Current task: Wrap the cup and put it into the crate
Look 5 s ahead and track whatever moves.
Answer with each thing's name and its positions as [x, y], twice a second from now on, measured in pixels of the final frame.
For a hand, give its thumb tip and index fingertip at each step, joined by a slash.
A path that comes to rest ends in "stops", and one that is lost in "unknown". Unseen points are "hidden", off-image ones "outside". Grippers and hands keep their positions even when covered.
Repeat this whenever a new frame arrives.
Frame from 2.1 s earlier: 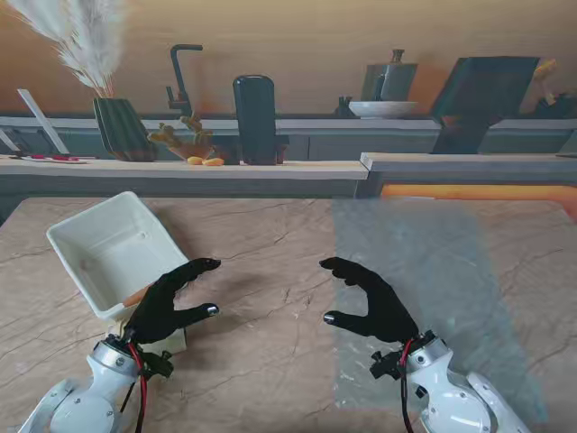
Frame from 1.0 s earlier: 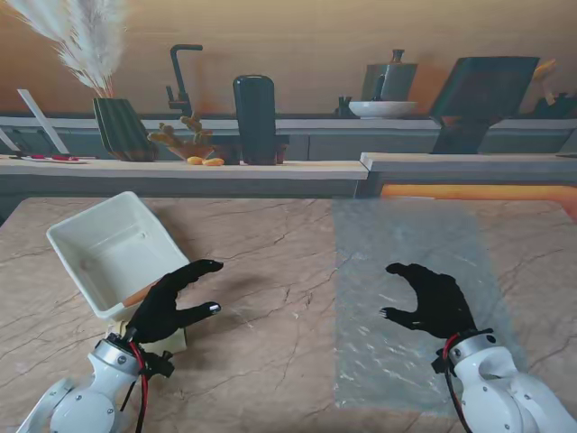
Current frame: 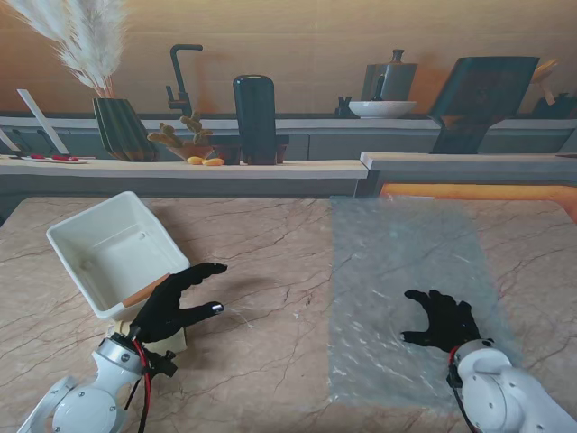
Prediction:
translucent plastic wrap sheet: [416, 307] [385, 296] [350, 291] [325, 292] [312, 293] [314, 297] [314, 299] [313, 300] [317, 304] stops
left: [223, 308]/[226, 267] [221, 306]/[226, 266] [220, 306]/[224, 266] [218, 305]/[222, 265] [215, 305]/[220, 264] [215, 306]/[220, 265] [215, 305]/[221, 265] [215, 304]/[220, 264] [215, 307]/[219, 265] [217, 307]/[221, 261] [207, 317]/[210, 268]
right: [402, 336]/[405, 293] [370, 327]/[367, 288] [337, 322]/[330, 287] [314, 321]/[306, 287] [304, 322]/[297, 287] [310, 331]/[302, 294] [311, 330]/[303, 295] [306, 323]/[301, 288] [305, 304]/[301, 263] [303, 290]/[303, 239] [302, 296]/[297, 244]

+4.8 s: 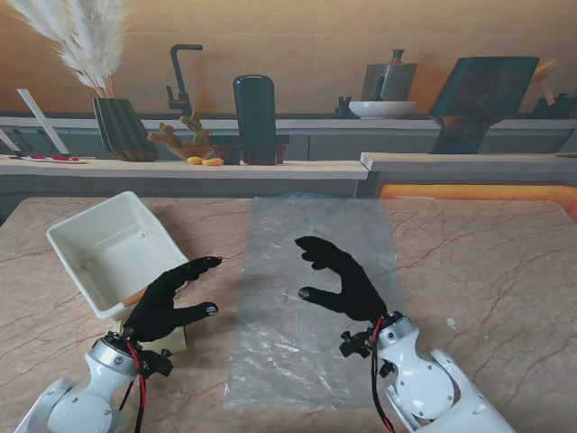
cream cup: [148, 339] [148, 339] [148, 339] [148, 339] [147, 342] [149, 344] [152, 344] [154, 342] [148, 350] [157, 336] [213, 327]
left: [217, 309]/[222, 260] [188, 332]/[187, 283] [172, 347]/[177, 304] [173, 354]/[182, 312] [173, 354]/[185, 313] [176, 353]/[187, 313] [182, 352]/[189, 315] [184, 351]/[188, 317] [178, 358]/[183, 324] [189, 347]/[195, 313] [244, 343]/[255, 309]
right: [300, 293]/[296, 241] [305, 301]/[298, 250] [307, 304]/[299, 253] [305, 303]/[298, 255] [305, 301]/[297, 255] [305, 299]/[297, 255] [306, 296]/[298, 254] [307, 294]/[298, 253] [309, 292]/[300, 254] [313, 295]/[304, 256] [328, 292]/[323, 252]

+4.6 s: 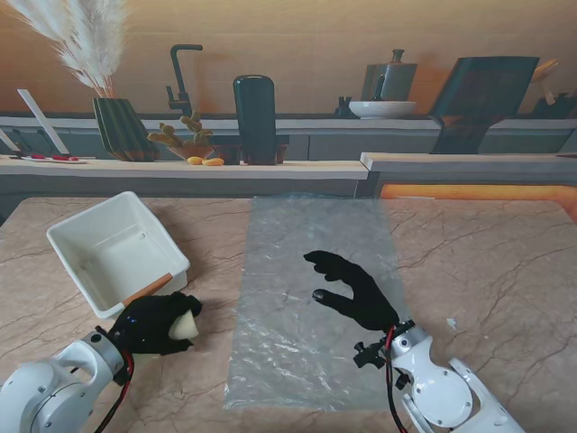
cream cup: [160, 332] [227, 325] [292, 318] [304, 320] [316, 322] [321, 324] stops
left: [192, 345]/[198, 310] [257, 342]/[269, 308] [320, 340]/[338, 307] [331, 344]/[351, 313] [341, 348]/[363, 319] [349, 351]/[369, 323] [354, 349]/[371, 321] [357, 344]/[373, 315] [339, 340]/[352, 311] [320, 336]/[331, 306] [315, 333]/[323, 305]
right: [314, 295]/[305, 256] [331, 291]/[327, 251] [349, 287]/[350, 245] [354, 286]/[356, 245] [360, 285]/[363, 244] [361, 285]/[365, 244] [361, 285]/[364, 244] [360, 284]/[363, 244] [354, 316]/[354, 277] [347, 348]/[345, 310] [349, 370]/[344, 331]

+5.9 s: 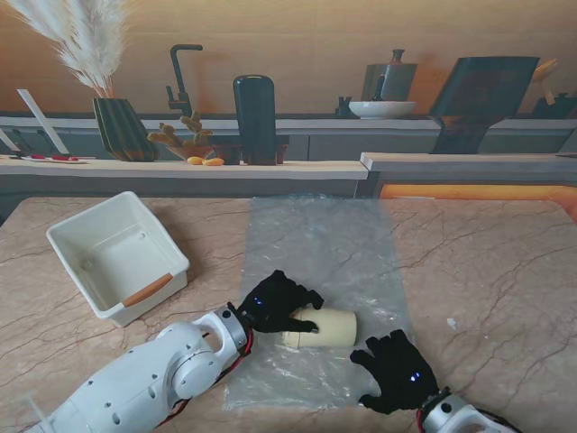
translucent plastic wrap sheet: [317, 304] [318, 296] [319, 288] [320, 281] [320, 277] [320, 273] [317, 270] stops
cream cup: [319, 327] [319, 323] [320, 319] [320, 315] stops
left: [317, 329]/[321, 304] [320, 333]/[325, 305] [323, 336]/[329, 306] [325, 340]/[334, 308] [325, 339]/[336, 302] [320, 311]/[336, 292] [314, 294]/[334, 287] [311, 291]/[330, 284] [308, 290]/[326, 282] [305, 289]/[322, 279] [304, 288]/[320, 278]
right: [361, 401]/[352, 356] [362, 377]/[353, 345] [364, 353]/[355, 334] [365, 329]/[357, 322] [363, 315]/[357, 308] [362, 306]/[356, 298] [367, 293]/[365, 274] [358, 302]/[356, 281] [343, 318]/[341, 297] [331, 330]/[329, 309] [330, 326]/[325, 302]

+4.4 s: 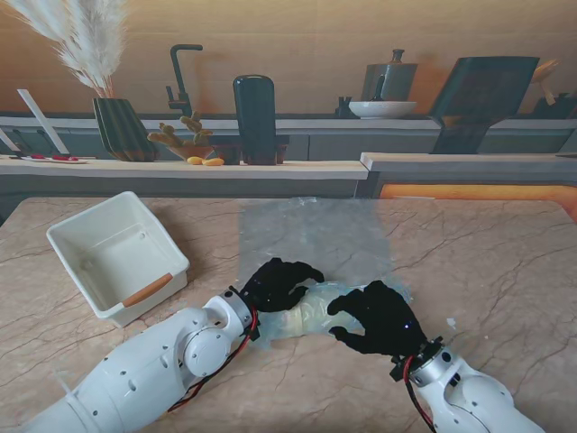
translucent plastic wrap sheet: [317, 270] [316, 269] [314, 268] [311, 267] [312, 263] [310, 262] [308, 261] [306, 261] stops
cream cup: [321, 316] [320, 314] [320, 312] [318, 309] [312, 301] [309, 297] [307, 295] [305, 295] [304, 294] stops
left: [306, 289]/[323, 280] [304, 288]/[320, 278] [302, 288]/[317, 277] [304, 289]/[310, 269] [308, 295]/[312, 267] [302, 315]/[307, 282] [299, 311]/[302, 282] [296, 302]/[297, 277] [295, 293]/[294, 272] [294, 289]/[294, 267] [297, 288]/[297, 256]
right: [331, 331]/[329, 310] [330, 326]/[326, 303] [325, 324]/[317, 294] [317, 321]/[306, 285] [313, 313]/[303, 277] [312, 308]/[300, 273] [314, 301]/[303, 264] [318, 293]/[307, 253] [319, 290]/[308, 248] [313, 304]/[300, 263] [310, 308]/[297, 267]

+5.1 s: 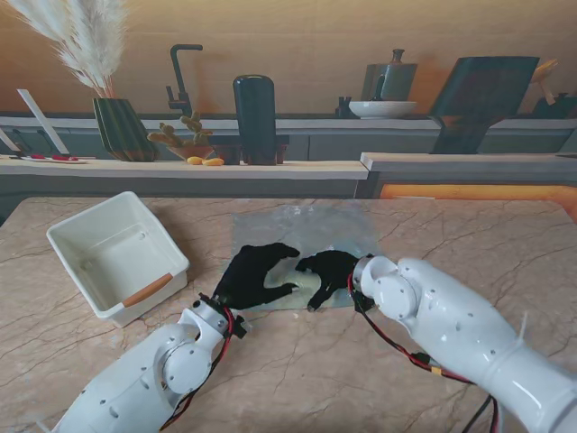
translucent plastic wrap sheet: [304, 258] [301, 263] [301, 275] [311, 281] [317, 284] [311, 280] [307, 280] [308, 282] [309, 284] [316, 284] [320, 284]
cream cup: [303, 290] [303, 297] [301, 306] [303, 311] [305, 311] [305, 304] stops
left: [298, 288]/[298, 253] [290, 314]/[305, 280] [294, 321]/[304, 283] [298, 315]/[306, 288] [301, 303]/[305, 286] [299, 283]/[297, 270] [310, 297]/[317, 263] [306, 304]/[314, 273] [302, 311]/[312, 281] [301, 304]/[306, 280] [301, 300]/[302, 279]
right: [310, 308]/[297, 267] [315, 312]/[298, 272] [312, 308]/[299, 279] [307, 320]/[300, 280] [305, 334]/[302, 288] [307, 321]/[298, 276] [311, 320]/[298, 277] [312, 307]/[303, 274] [313, 295]/[307, 271] [311, 317]/[307, 278] [309, 330]/[307, 282]

